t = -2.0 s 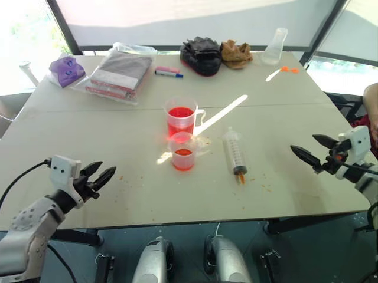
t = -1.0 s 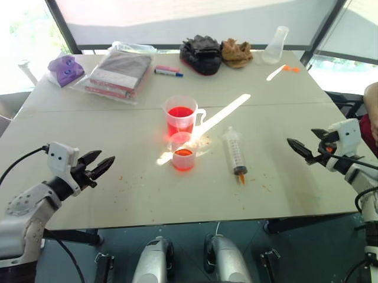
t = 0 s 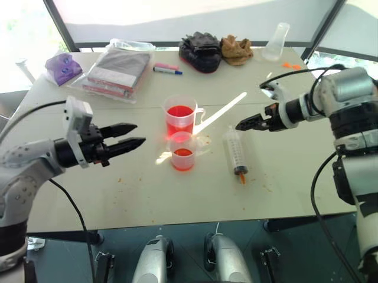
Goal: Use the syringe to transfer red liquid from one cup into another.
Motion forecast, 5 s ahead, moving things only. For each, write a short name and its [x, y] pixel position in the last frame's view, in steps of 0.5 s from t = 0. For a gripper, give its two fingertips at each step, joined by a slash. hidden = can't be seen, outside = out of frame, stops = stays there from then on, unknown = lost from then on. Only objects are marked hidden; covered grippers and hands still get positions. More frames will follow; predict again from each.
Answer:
clear syringe with orange tip: [235, 153] [235, 153] [235, 152] [237, 75] [174, 50] [172, 64] [167, 66] [171, 79] [176, 82] [179, 85] [177, 88]
left gripper: [138, 126]/[146, 139] [133, 127]/[143, 139] [129, 128]/[139, 139] [94, 81]/[109, 91] [122, 9]/[136, 24] [152, 15]/[162, 34] [150, 13]/[160, 31] [164, 28]/[169, 42] [170, 40]/[174, 48] [174, 46]/[177, 52] [173, 47]/[177, 53]
right gripper: [235, 129]/[242, 122] [229, 135]/[237, 127] [223, 142]/[232, 133] [227, 71]/[239, 64] [163, 50]/[180, 36] [161, 60]/[178, 49] [156, 62]/[174, 52] [159, 74]/[176, 64] [165, 78]/[181, 69] [168, 82]/[184, 74] [168, 89]/[183, 83]

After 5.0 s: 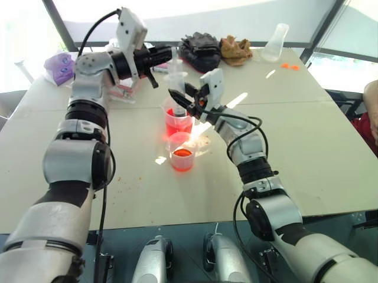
clear syringe with orange tip: [177, 88] [174, 89] [182, 67] [192, 37] [189, 70] [186, 95] [184, 100] [183, 106] [183, 108] [184, 104] [187, 96]
left gripper: [173, 47]/[177, 53] [167, 36]/[174, 52] [141, 71]/[148, 85] [131, 77]/[140, 90] [135, 60]/[145, 74] [161, 10]/[170, 27] [178, 40]/[184, 57] [187, 57]/[191, 65] [190, 65]/[193, 71] [184, 62]/[187, 71] [174, 52]/[178, 67]
right gripper: [168, 89]/[183, 83] [165, 91]/[181, 84] [172, 68]/[190, 60] [181, 32]/[205, 25] [178, 70]/[200, 64] [174, 97]/[193, 90] [173, 100]/[191, 93] [172, 107]/[190, 98] [172, 106]/[190, 96] [173, 100]/[192, 91] [175, 93]/[194, 83]

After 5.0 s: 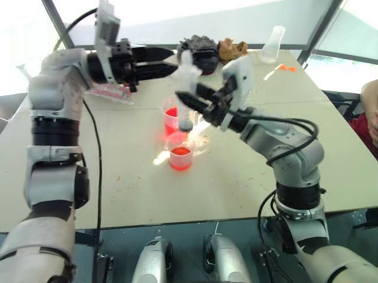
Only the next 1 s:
clear syringe with orange tip: [187, 96] [231, 74] [230, 155]
left gripper: [174, 52]/[178, 67] [121, 97]/[129, 105] [126, 135]/[137, 140]
right gripper: [175, 93]/[194, 83] [222, 67]/[242, 60] [220, 143]/[229, 139]

